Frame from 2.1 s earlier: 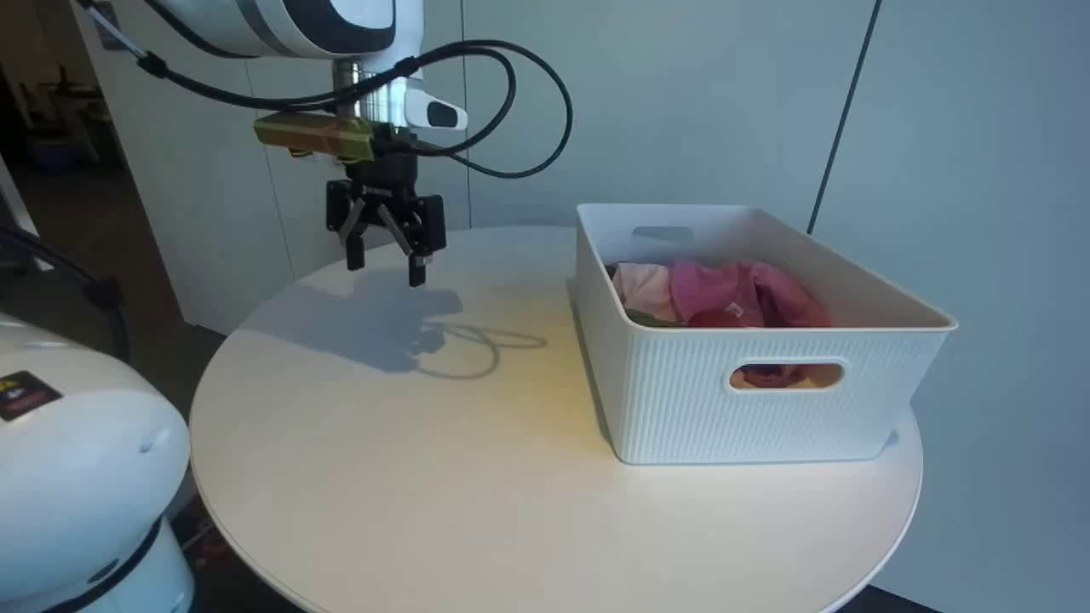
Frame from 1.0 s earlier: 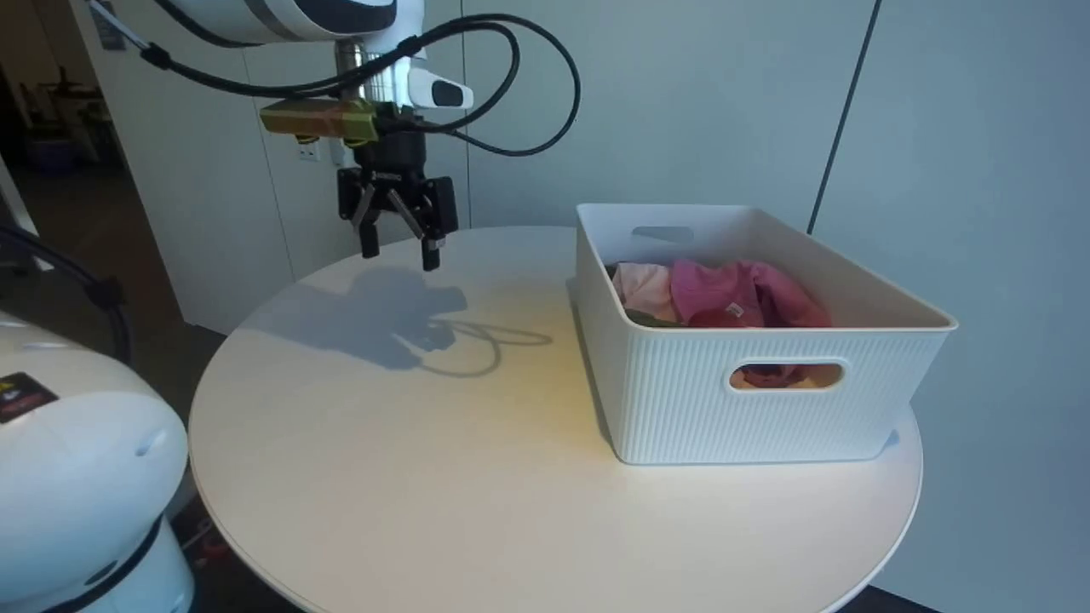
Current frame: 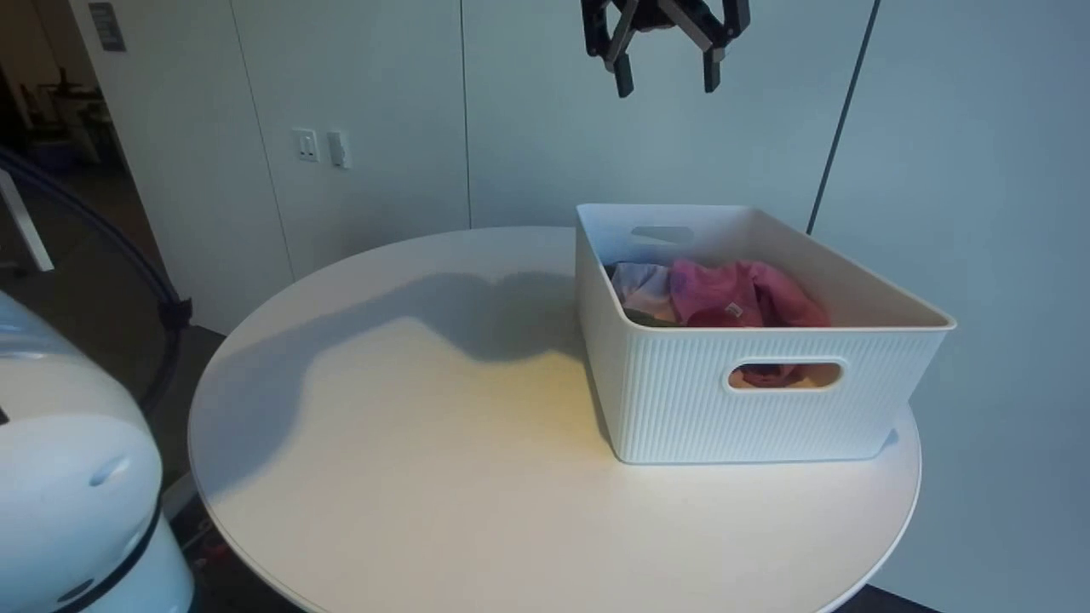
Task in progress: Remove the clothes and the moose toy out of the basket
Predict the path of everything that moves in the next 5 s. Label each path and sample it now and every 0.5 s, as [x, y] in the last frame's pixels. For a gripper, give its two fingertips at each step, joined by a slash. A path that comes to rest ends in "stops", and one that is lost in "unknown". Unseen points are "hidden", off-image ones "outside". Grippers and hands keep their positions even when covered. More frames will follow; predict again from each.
gripper: [712, 90]/[632, 97] [681, 195]/[616, 183] [691, 257]/[629, 244] [676, 292]/[620, 275] [646, 290]/[612, 270] [628, 263]/[622, 260] [671, 194]/[664, 193] [682, 211]/[645, 201] [721, 283]/[668, 266] [709, 299]/[659, 280] [679, 305]/[653, 292]

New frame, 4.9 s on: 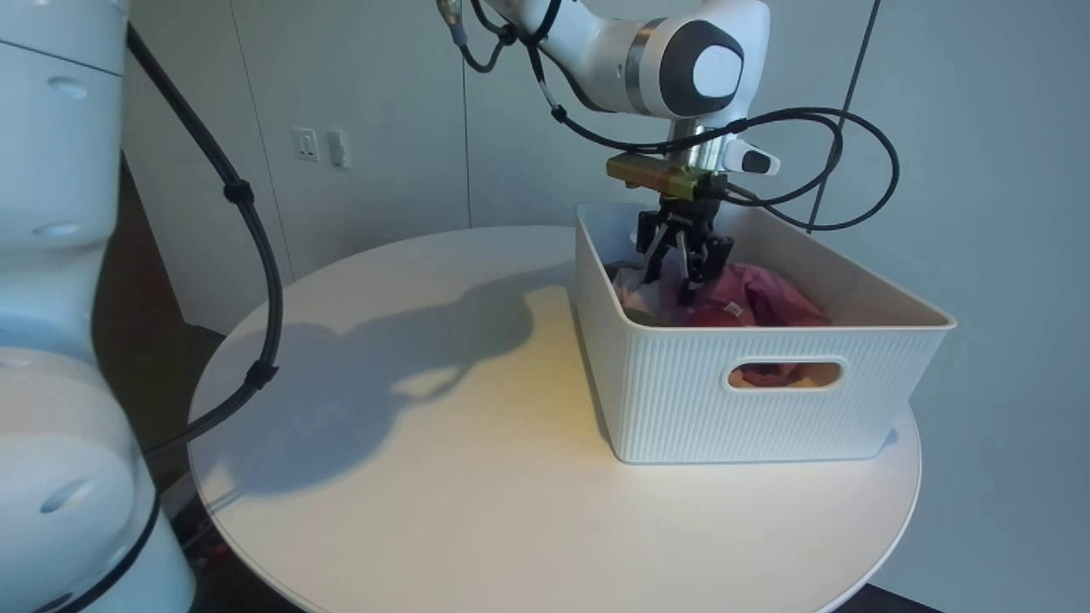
magenta cloth: [746, 308] [736, 303] [732, 235] [700, 120] [570, 98] [522, 133] [506, 187] [490, 242] stops
pale peach cloth: [645, 298] [641, 292] [649, 237] [622, 149] [504, 114] [463, 150] [452, 210] [442, 270] stops
brown moose toy: [661, 329] [654, 321] [640, 289] [666, 299] stops
red ball: [714, 332] [704, 329] [685, 317] stops
gripper: [684, 306]/[651, 289] [662, 288]/[655, 284] [679, 178]/[671, 176] [629, 26]/[620, 27] outside [459, 83]/[451, 81] [476, 192]/[448, 182] [598, 95]/[536, 87] [714, 114]/[642, 111] [708, 213]/[646, 203] [688, 284]/[638, 263]

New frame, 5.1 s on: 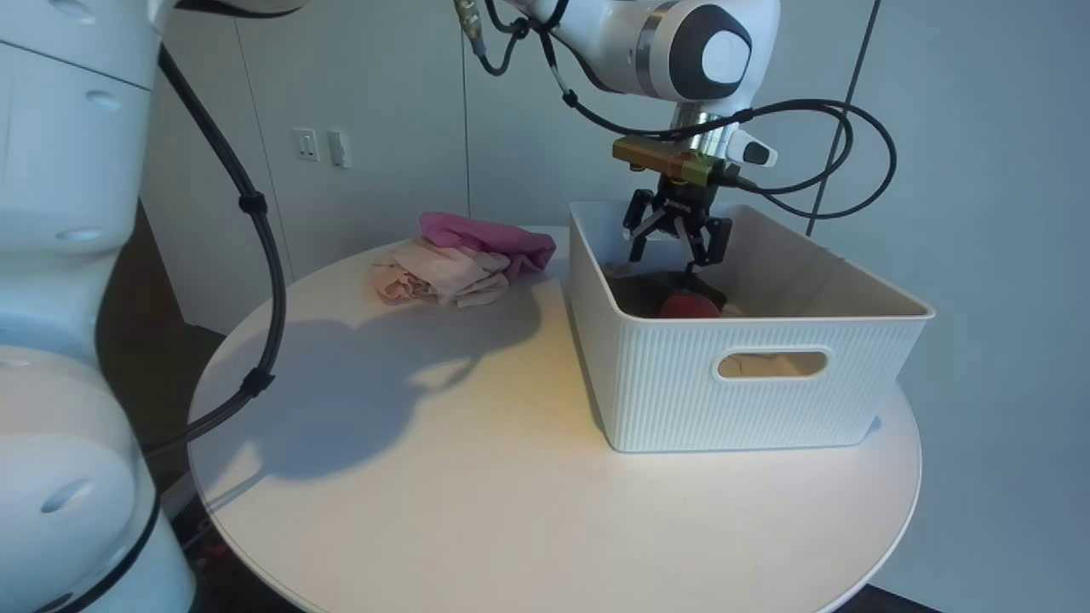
brown moose toy: [664, 296] [664, 299] [662, 292] [663, 232] [666, 131] [581, 80] [525, 96] [495, 172] [465, 247] [456, 267] [456, 267]
gripper: [685, 288]/[636, 266] [664, 318]/[624, 290] [651, 315]/[633, 300] [660, 241]/[654, 237] [681, 124]/[673, 123] [590, 35]/[582, 34] [513, 121]/[506, 118] [481, 199]/[462, 185] [562, 138]/[512, 113] [684, 100]/[619, 91] [784, 135]/[714, 129]

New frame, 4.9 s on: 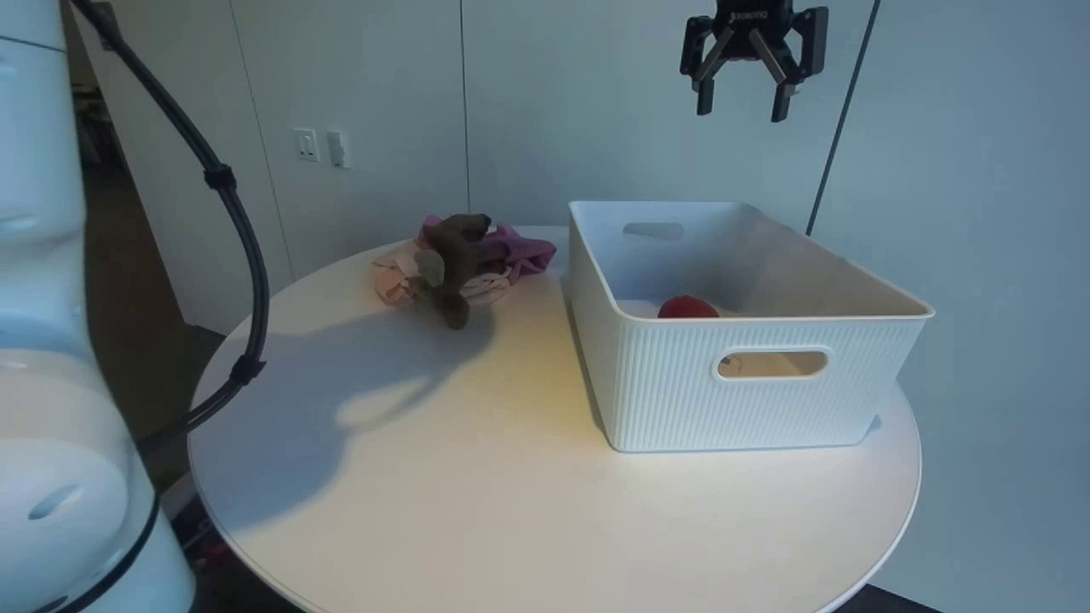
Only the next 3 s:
white ribbed basket: [743, 325] [743, 325] [743, 325] [737, 321] [728, 314] [718, 308] [708, 301]
red ball: [688, 322] [688, 322] [688, 322] [686, 318] [681, 312] [675, 306] [669, 300]
gripper: [779, 124]/[709, 119] [761, 195]/[696, 184] [728, 226]/[672, 212] [702, 273]/[663, 253] [699, 302]/[666, 281] [674, 241]/[659, 233] [727, 104]/[725, 104]

